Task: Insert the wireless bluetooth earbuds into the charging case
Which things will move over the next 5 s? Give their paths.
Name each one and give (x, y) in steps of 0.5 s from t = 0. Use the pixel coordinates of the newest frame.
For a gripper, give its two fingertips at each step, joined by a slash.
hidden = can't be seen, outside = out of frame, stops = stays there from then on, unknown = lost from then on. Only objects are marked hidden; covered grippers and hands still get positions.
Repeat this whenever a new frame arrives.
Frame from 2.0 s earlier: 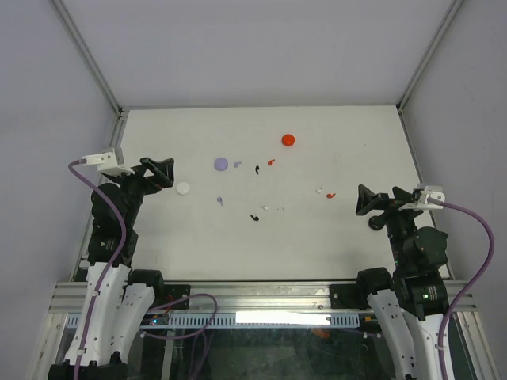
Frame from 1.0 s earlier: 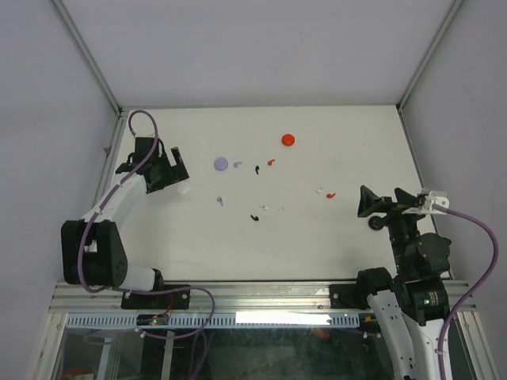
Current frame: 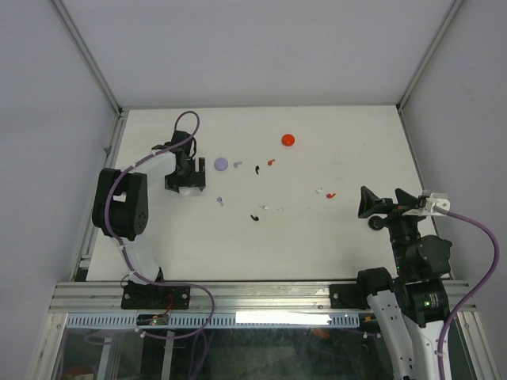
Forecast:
white round charging case: (183, 188) (188, 190) hidden hidden hidden (253, 193) (267, 196) (270, 202) (272, 203) (274, 201) (272, 207)
robot's left gripper: (179, 191)/(201, 190) (182, 191)/(198, 190) (188, 193)/(201, 192) (202, 184)/(216, 183) (221, 191)/(234, 191) (249, 191)/(262, 197) (265, 192)/(276, 202) (270, 195)/(280, 205) (267, 192)/(283, 209) (255, 188)/(269, 210) (264, 205)/(270, 225)
robot's right gripper: (364, 186)/(396, 188) (364, 186)/(396, 188) (360, 186)/(392, 187) (336, 187)/(363, 182) (324, 184)/(346, 180) (301, 185)/(317, 183) (278, 192)/(290, 187) (270, 200)/(278, 197) (273, 201)/(276, 199) (277, 201)/(280, 197) (276, 209)/(278, 205)

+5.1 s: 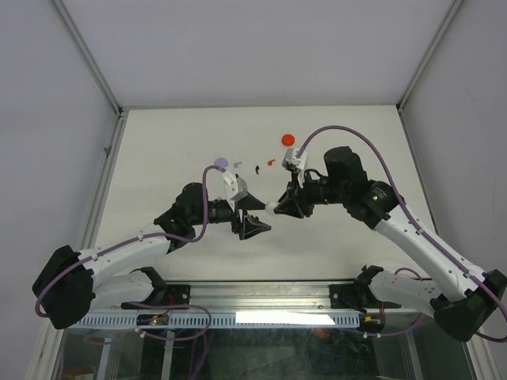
white round charging case: (272, 208) (269, 212) (269, 213) (269, 215) (269, 217) (267, 218) (265, 218) (262, 218) stops
robot's left gripper: (266, 207)/(271, 226) (270, 211)/(272, 222) (271, 213)/(271, 221) (271, 218)/(272, 223) (273, 220)/(272, 227) (273, 222)/(272, 227) (268, 224)/(268, 230) (266, 219)/(266, 225) stops
robot's right gripper: (275, 209)/(276, 205) (272, 214)/(273, 209) (272, 215)/(273, 210) (272, 218)/(273, 213) (272, 219)/(272, 214) (271, 220)/(271, 215) (270, 215)/(271, 208) (267, 215)/(271, 196) stops

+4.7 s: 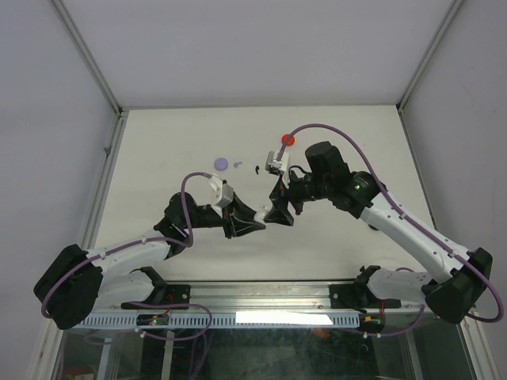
white round charging case: (261, 217) (261, 220) (261, 224) (248, 213) (236, 202) (231, 199) (233, 203) stops
robot's left gripper: (266, 220)/(266, 225) (264, 223)/(264, 229) (263, 226)/(263, 232) (257, 216)/(258, 222) (236, 204)/(240, 208) (233, 204)/(237, 208) stops
robot's right gripper: (265, 218)/(270, 197) (265, 218)/(270, 198) (265, 216)/(271, 196) (267, 206)/(278, 188) (265, 205)/(280, 194) (253, 202)/(266, 195) (246, 208)/(259, 200) (247, 216)/(260, 208) (251, 209)/(263, 202) (258, 206)/(270, 202) (260, 209)/(268, 206)

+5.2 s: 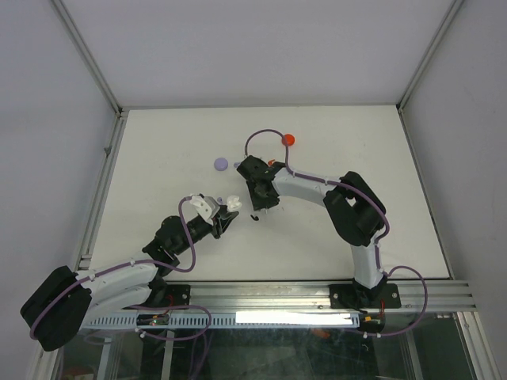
white earbud: (265, 208) (265, 210) hidden hidden hidden hidden hidden hidden hidden hidden (231, 199)
robot's left gripper: (234, 207)/(238, 211) (234, 207)/(238, 211) (235, 205)/(239, 209) (237, 200)/(241, 206) (242, 202)/(245, 207) (244, 203)/(247, 209) (243, 203)/(246, 209) (242, 203)/(245, 208) (242, 202)/(245, 207) (240, 200)/(243, 205) (234, 200)/(237, 204)
robot's right gripper: (260, 209)/(267, 207) (263, 208)/(266, 207) (267, 195)/(270, 194) (259, 190)/(262, 189) (242, 197)/(245, 195) (235, 197)/(237, 195) (234, 200)/(236, 197) (234, 202)/(237, 200) (231, 204)/(240, 197) (239, 190)/(254, 180) (284, 174)/(301, 171)

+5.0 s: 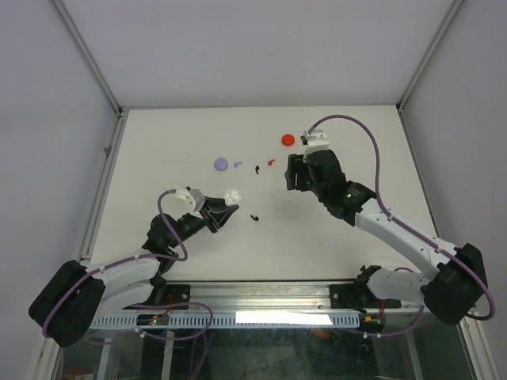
white round charging case: (232, 197) (237, 204) (238, 206) stops
white earbud: (231, 199) (236, 206) (238, 209) stops
white earbud: hidden (319, 190) (319, 190) (319, 190) hidden (319, 190) (319, 190) (319, 191) (316, 194) (312, 201) (312, 203)
robot's left gripper: (234, 200)/(237, 204) (238, 207)/(241, 212) (239, 210)/(242, 214) stops
robot's right gripper: (287, 174)/(303, 171) (308, 178)/(324, 179) (308, 179)/(322, 181) (309, 182)/(322, 184) (311, 192)/(324, 194) (311, 184)/(322, 184) (314, 190)/(323, 190) (317, 188)/(322, 188) (315, 191)/(318, 191) (310, 199)/(314, 198) (309, 201)/(315, 200)

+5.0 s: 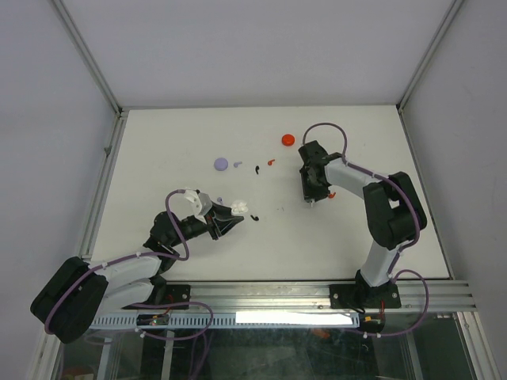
robot's left gripper: (240, 211)/(243, 216) (240, 211)/(243, 216) (241, 209)/(243, 214) (244, 209)/(246, 215) (247, 206)/(249, 212) (247, 205)/(249, 210) (247, 204)/(249, 210) (246, 203)/(248, 209) (245, 201)/(247, 206) (248, 211)/(250, 216) (251, 214)/(252, 220)
robot's right gripper: (309, 201)/(315, 200) (308, 200)/(313, 200) (303, 202)/(306, 201) (287, 182)/(290, 182) (266, 186)/(269, 185) (249, 193)/(252, 190) (243, 197)/(246, 195) (242, 199)/(244, 196) (238, 204)/(252, 192) (243, 199)/(259, 185) (236, 214)/(247, 202)

